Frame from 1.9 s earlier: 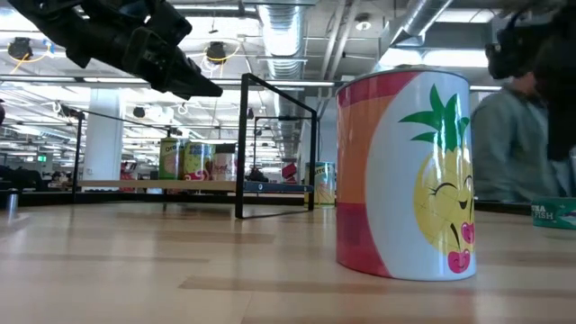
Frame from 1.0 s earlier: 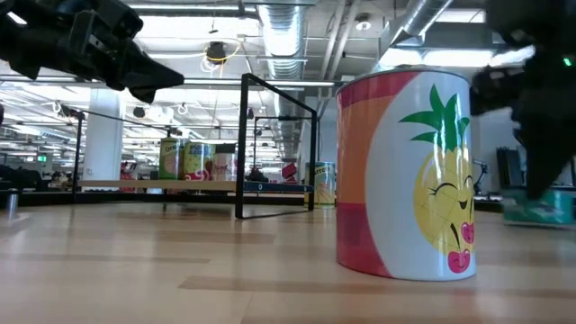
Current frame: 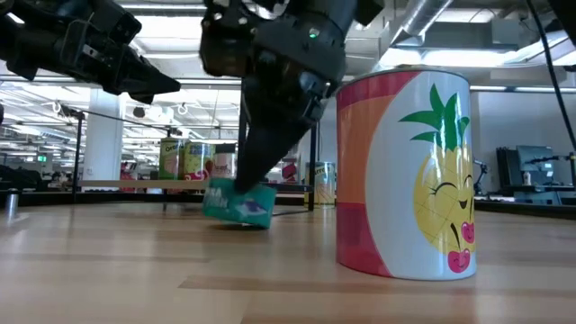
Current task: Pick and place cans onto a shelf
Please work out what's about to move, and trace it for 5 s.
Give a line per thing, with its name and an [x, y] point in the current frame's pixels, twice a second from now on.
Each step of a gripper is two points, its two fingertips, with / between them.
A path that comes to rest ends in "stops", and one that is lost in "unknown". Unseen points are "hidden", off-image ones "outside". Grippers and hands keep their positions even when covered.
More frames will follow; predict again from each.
teal tuna fish can: [239, 203] [226, 211] [226, 211] [226, 211] [226, 211] [226, 211] [226, 211] [222, 201] [169, 133] [186, 130] [224, 148]
robot's left gripper: [179, 86]/[178, 86] [174, 96]/[174, 96] [174, 90]/[174, 90] [165, 118]/[165, 118] [174, 119]/[174, 119] [180, 137]/[177, 136] [212, 182]/[202, 185] [206, 192]/[205, 193] [170, 105]/[170, 105] [174, 115]/[174, 115] [247, 136]/[247, 136]
robot's right gripper: [239, 196]/[239, 196] [255, 117]/[254, 127] [333, 80]/[333, 81] [356, 101]/[356, 101] [368, 99]/[368, 99] [367, 104]/[367, 104] stops

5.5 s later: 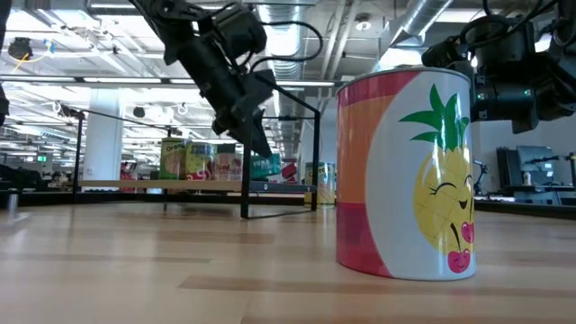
pink pineapple can: [405, 174] [405, 174] [405, 174] [405, 174] [405, 174] [405, 174] [405, 174] [405, 174] [405, 174] [405, 174] [393, 172]
robot's left gripper: [268, 155]/[268, 155] [271, 156]/[271, 156] [269, 158]/[269, 158] [268, 157]/[271, 157] [258, 107]/[258, 107] [225, 112]/[226, 112] [195, 99]/[195, 99] [155, 74]/[155, 74] [244, 2]/[243, 1] [353, 20]/[344, 12] [366, 93]/[357, 96]
robot's right gripper: [367, 105]/[367, 106] [367, 106]/[367, 106] [367, 106]/[367, 106] [367, 106]/[367, 106] [368, 107]/[367, 107] [367, 108]/[367, 108] [346, 103]/[345, 103] [320, 91]/[320, 92] [322, 96]/[322, 96] [326, 93]/[326, 93] [328, 96]/[327, 96]

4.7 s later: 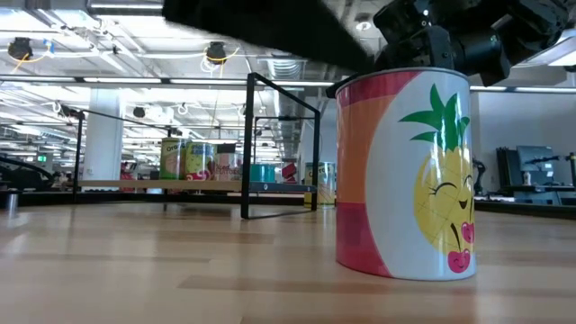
pink pineapple can: [405, 174] [378, 164] [237, 54] [156, 119] [163, 137] [168, 148] [174, 157] stops
robot's left gripper: [364, 58]/[355, 56] [357, 103]/[353, 105] outside [164, 89]/[164, 89] [177, 126]/[177, 126] [179, 129]/[179, 129] [185, 138]/[185, 138] [183, 140]/[185, 140] [184, 139]/[185, 139] [184, 137]/[188, 137] [193, 101]/[194, 101]
robot's right gripper: [327, 93]/[327, 93] [328, 97]/[327, 97] [332, 108]/[331, 108] [332, 106]/[331, 106] [332, 106]/[331, 106] [332, 106]/[331, 106] [332, 100]/[332, 101] stops

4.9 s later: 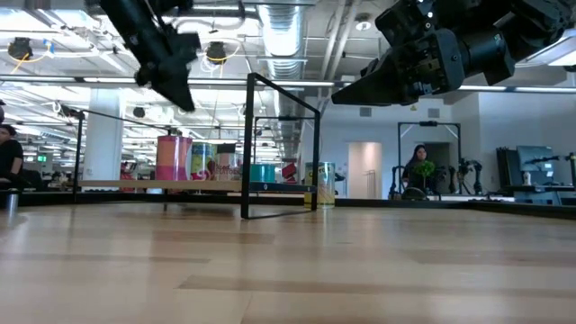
green sliced peaches can: hidden hidden hidden hidden hidden hidden [220, 181] [205, 189] [209, 195] [209, 195] [200, 183]
robot's left gripper: [189, 112]/[192, 112] [207, 46]/[207, 46] [173, 43]/[173, 42] [170, 49]/[170, 49] [170, 49]/[169, 49] [167, 47]/[167, 46] [167, 48]/[167, 48] [166, 52]/[166, 51] [152, 46]/[151, 45] [171, 39]/[170, 39] [193, 118]/[176, 118]
robot's right gripper: [333, 98]/[332, 98] [334, 104]/[334, 104] [503, 94]/[501, 96] outside outside outside [276, 147]/[276, 147] [215, 162]/[217, 163] [330, 43]/[325, 47] [353, 87]/[352, 88] [368, 88]/[367, 88]

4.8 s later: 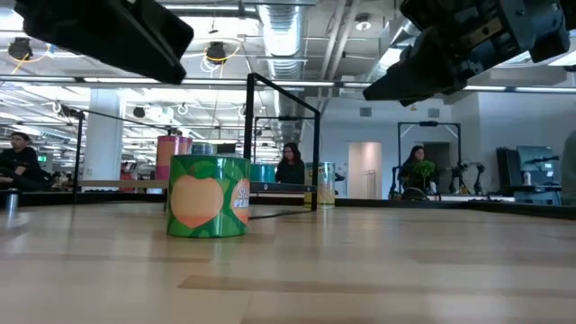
green sliced peaches can: [209, 195] [186, 166] [163, 136] [209, 128] [203, 158] [206, 161] stops
robot's left gripper: [179, 77]/[170, 74] [206, 162]/[191, 168] [170, 118]/[170, 118] [218, 114]/[218, 114] [214, 146]/[214, 146] [217, 149]/[217, 149] [220, 148]/[220, 148] [217, 150]/[219, 150] [214, 151]/[216, 152] [212, 150]/[215, 151] [220, 128]/[222, 128]

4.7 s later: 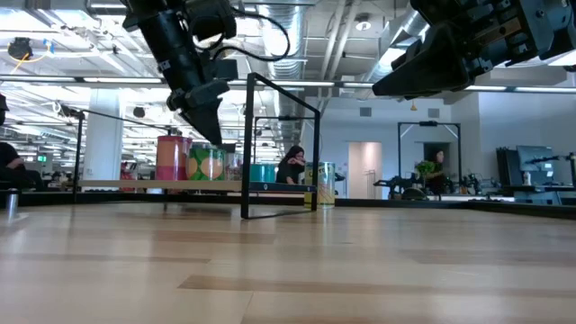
short yellow and green can: hidden hidden hidden hidden hidden hidden [50, 133] [193, 99] [205, 123] [217, 148] [224, 162]
robot's left gripper: [216, 143]/[218, 144] [217, 112]/[218, 112] [138, 53]/[133, 48] outside outside outside [50, 98]/[50, 98] [195, 96]/[195, 96] [220, 141]/[220, 141] [230, 153]/[231, 152] [233, 151]/[234, 151]
robot's right gripper: [376, 88]/[375, 89] [377, 87]/[376, 88] [363, 93]/[362, 93] [360, 85]/[360, 85] [361, 87]/[360, 87] [361, 87]/[360, 88] [361, 87]/[360, 88] [363, 93]/[362, 93] stops

